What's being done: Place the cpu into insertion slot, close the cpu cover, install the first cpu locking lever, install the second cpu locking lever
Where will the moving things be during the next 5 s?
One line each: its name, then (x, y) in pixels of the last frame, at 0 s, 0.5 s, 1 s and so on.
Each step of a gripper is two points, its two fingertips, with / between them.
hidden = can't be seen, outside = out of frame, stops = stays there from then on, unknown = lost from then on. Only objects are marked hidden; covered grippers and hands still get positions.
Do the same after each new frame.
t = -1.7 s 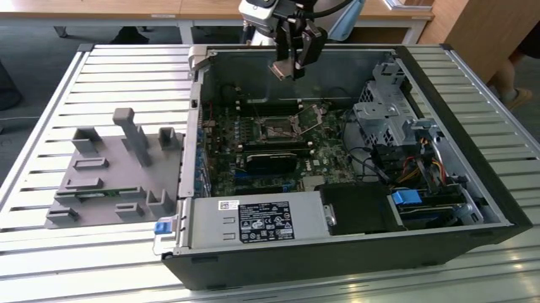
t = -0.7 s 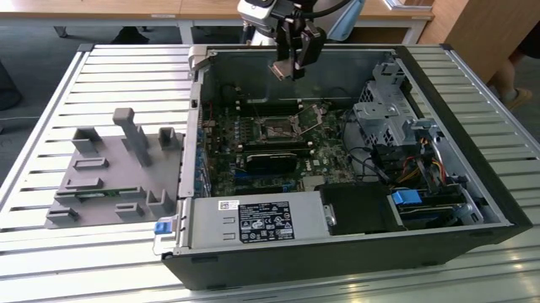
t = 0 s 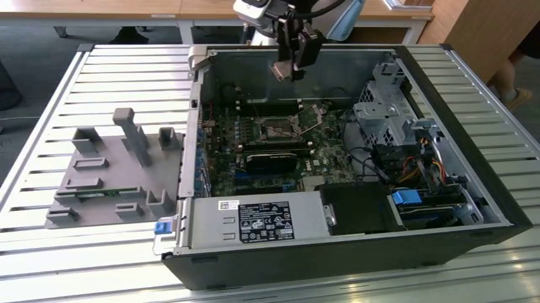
square silver cpu: (285, 70) (285, 71) (284, 73) (283, 76) (282, 79) (281, 81) (281, 83) (281, 85) (281, 88) (280, 91) (280, 94)
gripper: (297, 98)/(285, 82) (297, 100)/(287, 83) (296, 102)/(287, 84) (294, 104)/(286, 87) (292, 107)/(284, 89) (291, 110)/(284, 92) (291, 111)/(284, 94) (290, 113)/(284, 96) (289, 115)/(283, 98) (289, 117)/(283, 100) (288, 119)/(282, 103)

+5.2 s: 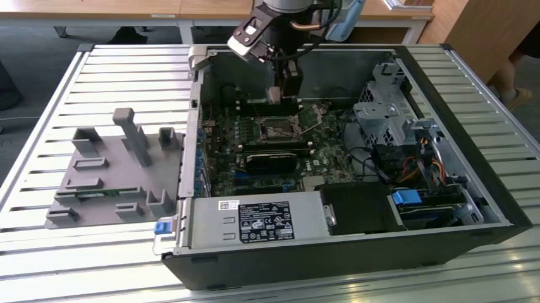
square silver cpu: (279, 95) (279, 98) (279, 101) (278, 103) (278, 105) (278, 107) (278, 109) (278, 111) (278, 113) (278, 116) (278, 118)
gripper: (288, 121)/(282, 104) (287, 123)/(282, 106) (287, 125)/(282, 109) (286, 127)/(281, 111) (286, 130)/(281, 113) (286, 131)/(281, 115) (286, 134)/(281, 118) (286, 136)/(281, 120) (285, 138)/(281, 122) (285, 140)/(280, 124) (284, 142)/(280, 126)

